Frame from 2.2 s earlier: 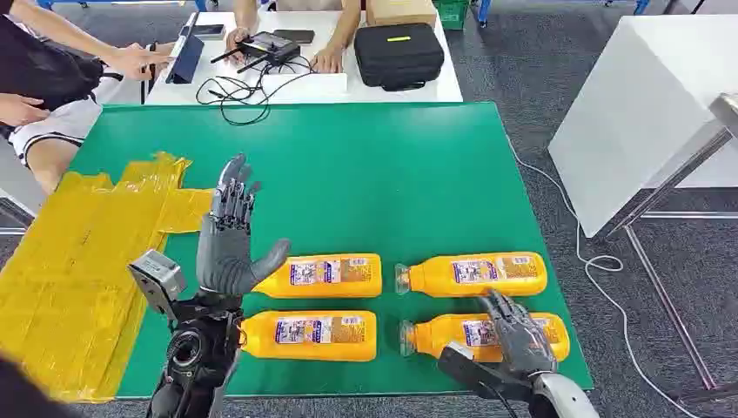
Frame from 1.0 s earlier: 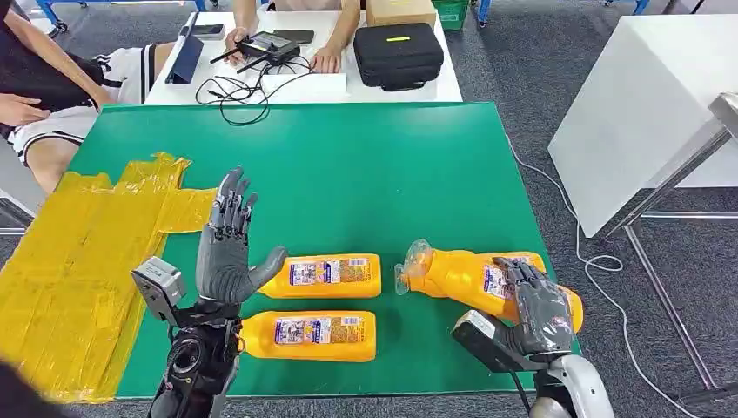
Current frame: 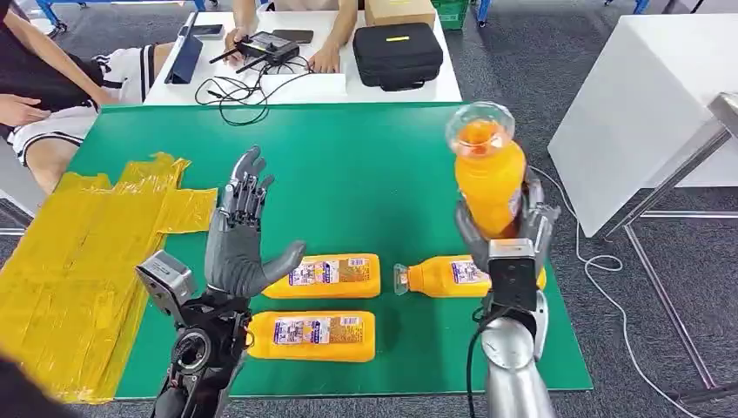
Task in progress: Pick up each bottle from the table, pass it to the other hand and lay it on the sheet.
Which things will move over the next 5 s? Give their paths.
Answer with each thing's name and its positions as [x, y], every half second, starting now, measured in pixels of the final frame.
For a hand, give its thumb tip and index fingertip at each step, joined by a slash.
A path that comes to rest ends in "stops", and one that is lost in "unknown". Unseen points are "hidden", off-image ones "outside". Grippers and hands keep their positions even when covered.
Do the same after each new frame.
orange juice bottle: [489, 177] [370, 179] [272, 215] [261, 227] [257, 228] [236, 220] [219, 212] [203, 204] [181, 200] [142, 213] [132, 218]
left robot hand: [301, 245]/[256, 148] [303, 247]/[259, 145] [300, 251]/[257, 147] [302, 255]/[259, 159] [296, 250]/[256, 187] [272, 236]/[235, 182] [250, 227]/[226, 177] [230, 222]/[226, 172] [205, 219]/[216, 169] [166, 229]/[172, 177] [155, 231]/[151, 182]
right robot hand: [460, 206]/[526, 173] [367, 215]/[402, 162] [304, 259]/[293, 181] [297, 270]/[280, 193] [303, 271]/[296, 193] [338, 253]/[369, 171] [377, 248]/[433, 167] [418, 252]/[491, 174] [451, 255]/[538, 181] stops

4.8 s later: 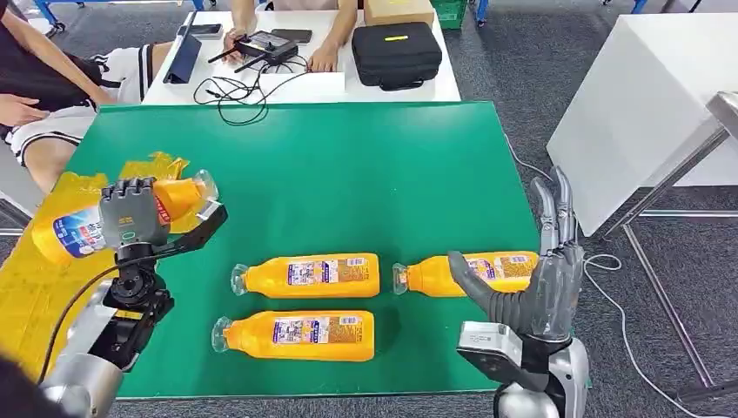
orange juice bottle: [122, 218] [148, 217] [146, 222] [150, 252] [143, 290] [144, 289] [188, 189] [176, 99] [175, 80] stops
orange juice bottle: [473, 275] [473, 275] [473, 275] [473, 275] [473, 275] [470, 270] [473, 262] [461, 265] [455, 244] [452, 218] [448, 192]
left robot hand: [150, 232]/[151, 180] [163, 230]/[150, 184] [210, 215]/[159, 152] [201, 208]/[129, 129] [209, 206]/[137, 125] [212, 201]/[142, 124] [211, 199]/[144, 124] [207, 208]/[140, 137] [205, 212]/[139, 143] [224, 213]/[161, 142] [248, 215]/[188, 139]
right robot hand: [452, 253]/[536, 179] [453, 246]/[534, 172] [469, 244]/[519, 167] [479, 283]/[487, 211] [475, 294]/[484, 234] [479, 289]/[500, 233] [488, 281]/[510, 232] [483, 283]/[496, 236] [484, 267]/[503, 220] [483, 247]/[504, 200] [482, 226]/[502, 180]
side person's left hand: [95, 112]/[115, 107] [95, 112]/[115, 107] [93, 112]/[114, 107] [88, 114]/[101, 113] [83, 173]/[74, 189] [90, 284]/[76, 293] [121, 201]/[161, 171] [152, 127]/[173, 111] [161, 115]/[177, 100] [140, 112]/[158, 102] [114, 108]/[134, 105]
side person's right hand: [38, 102]/[47, 113] [38, 102]/[47, 113] [36, 103]/[45, 114] [38, 102]/[48, 113] [33, 98]/[42, 113] [23, 109]/[32, 121] [35, 112]/[48, 120] [41, 108]/[54, 117] [42, 106]/[54, 115] [40, 102]/[53, 112] [38, 99]/[51, 110]

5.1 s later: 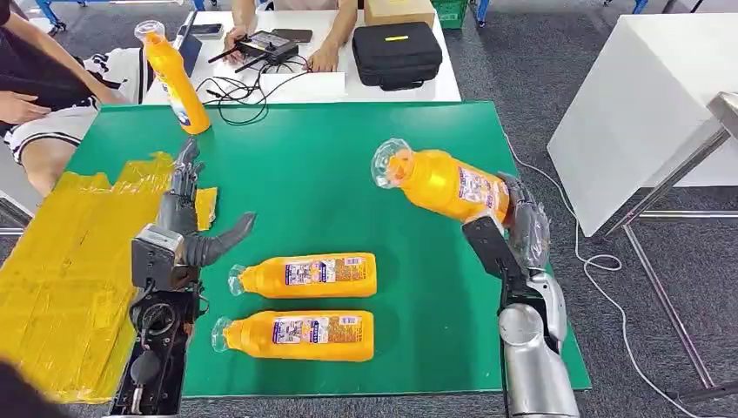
orange juice bottle: [447, 187] [400, 182] [307, 197] [287, 210] [270, 216] [248, 221] [248, 223] [237, 222] [194, 213] [154, 205] [179, 219]
left robot hand: [253, 215]/[194, 139] [301, 233]/[253, 144] [311, 246]/[266, 154] [312, 249]/[271, 156] [312, 248]/[270, 155] [302, 256]/[274, 160] [297, 256]/[284, 179] [291, 248]/[272, 188] [239, 236]/[209, 182] [161, 233]/[130, 183] [183, 242]/[166, 196]
right robot hand: [482, 222]/[502, 176] [420, 226]/[446, 169] [349, 233]/[360, 165] [334, 241]/[340, 173] [322, 245]/[326, 177] [303, 248]/[304, 186] [299, 252]/[296, 192] [297, 259]/[303, 189] [326, 261]/[362, 178] [403, 254]/[464, 178] [441, 258]/[515, 181]

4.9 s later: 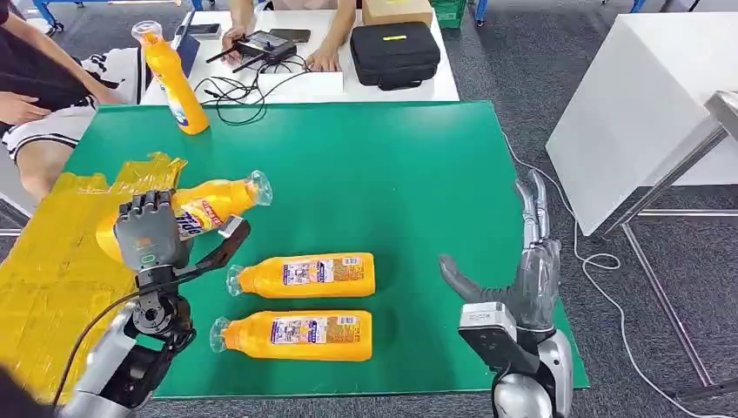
orange juice bottle: [182, 216] [168, 231] [148, 241] [142, 236] [140, 229] [140, 225] [140, 222] [138, 198] [146, 164] [128, 125] [122, 81]
left robot hand: [184, 239]/[168, 193] [175, 254]/[158, 208] [159, 260]/[138, 219] [154, 254]/[116, 227] [152, 246]/[95, 234] [150, 250]/[79, 197] [147, 254]/[63, 160] [165, 249]/[77, 151] [173, 248]/[87, 151] [178, 248]/[91, 150] [181, 243]/[92, 145]
right robot hand: [443, 259]/[518, 182] [436, 255]/[504, 177] [425, 252]/[487, 174] [408, 258]/[457, 178] [389, 266]/[424, 184] [346, 293]/[358, 216] [304, 321]/[292, 249] [316, 289]/[307, 220] [343, 270]/[342, 199] [346, 270]/[347, 197] [339, 277]/[340, 206]
side person's left hand: [105, 107]/[126, 105] [105, 107]/[126, 105] [105, 107]/[126, 105] [105, 107]/[126, 105] [105, 107]/[126, 105] [89, 143]/[94, 150] [72, 178]/[62, 194] [77, 192]/[57, 213] [97, 153]/[141, 153] [99, 129]/[146, 121] [116, 105]/[153, 99]
far person's left hand: [243, 46]/[234, 62] [243, 46]/[234, 62] [269, 13]/[260, 24] [280, 7]/[270, 16] [286, 7]/[277, 16] outside outside outside outside outside outside
far person's right hand: [308, 62]/[315, 72] [308, 62]/[315, 72] [320, 38]/[328, 48] [323, 22]/[331, 31] [323, 7]/[331, 17] outside outside outside outside outside outside

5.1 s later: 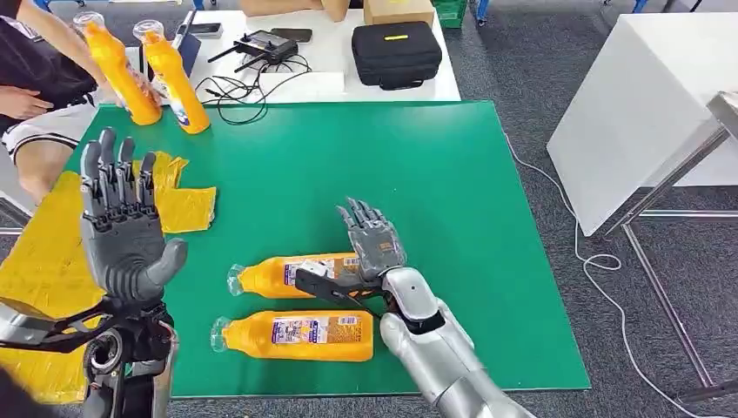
orange juice bottle: [121, 72] [142, 73] stops
orange juice bottle: [304, 276] [304, 276] [303, 275] [297, 271] [303, 268] [309, 269] [314, 234] [320, 191] [361, 156] [333, 169] [254, 203]
left robot hand: [181, 242]/[92, 144] [181, 241]/[93, 143] [181, 230]/[96, 132] [187, 223]/[104, 128] [189, 223]/[107, 128] [194, 222]/[114, 129] [199, 225]/[117, 134] [203, 229]/[119, 141] [252, 233]/[201, 146] [282, 237]/[246, 150] [284, 240]/[251, 151]
right robot hand: [338, 278]/[339, 208] [336, 282]/[336, 208] [322, 294]/[318, 224] [318, 313]/[310, 253] [324, 309]/[319, 250] [334, 301]/[335, 249] [342, 274]/[349, 221] [350, 243]/[363, 188] [373, 220]/[405, 167] [347, 233]/[377, 177] [291, 261]/[302, 200]
side person's left hand: [120, 100]/[155, 95] [141, 106]/[152, 95] [96, 108]/[119, 100] stops

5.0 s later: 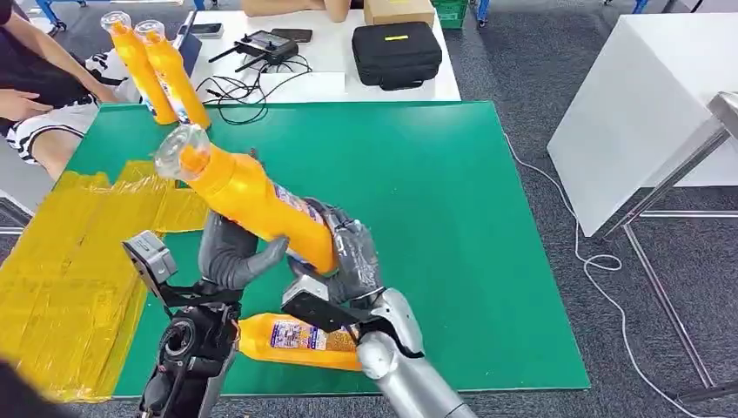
orange juice bottle: [254, 203] [242, 211] [242, 217] [242, 216] [171, 202] [132, 184] [153, 183] [124, 194] [105, 213] [100, 227] [100, 229]
left robot hand: [284, 240]/[251, 151] [272, 236]/[239, 152] [270, 237]/[243, 171] [274, 237]/[246, 171] [213, 211]/[169, 152] [171, 191]/[141, 133] [180, 200]/[186, 140] [155, 210]/[160, 153] [133, 218]/[120, 166] [155, 213]/[141, 166] [167, 204]/[157, 158]
right robot hand: [291, 261]/[302, 200] [277, 268]/[285, 207] [278, 271]/[284, 212] [291, 277]/[312, 202] [326, 287]/[365, 194] [357, 294]/[407, 200] [355, 297]/[400, 202] [349, 302]/[386, 206] [336, 301]/[363, 210] [327, 304]/[350, 221] [329, 304]/[347, 226]
side person's left hand: [101, 106]/[121, 105] [101, 106]/[121, 105] [101, 106]/[121, 105] [100, 106]/[119, 105] [100, 107]/[119, 106] [99, 107]/[119, 106] [99, 107]/[118, 106] [97, 107]/[117, 106] [99, 107]/[118, 106] [77, 106]/[94, 108] [45, 103]/[58, 111]

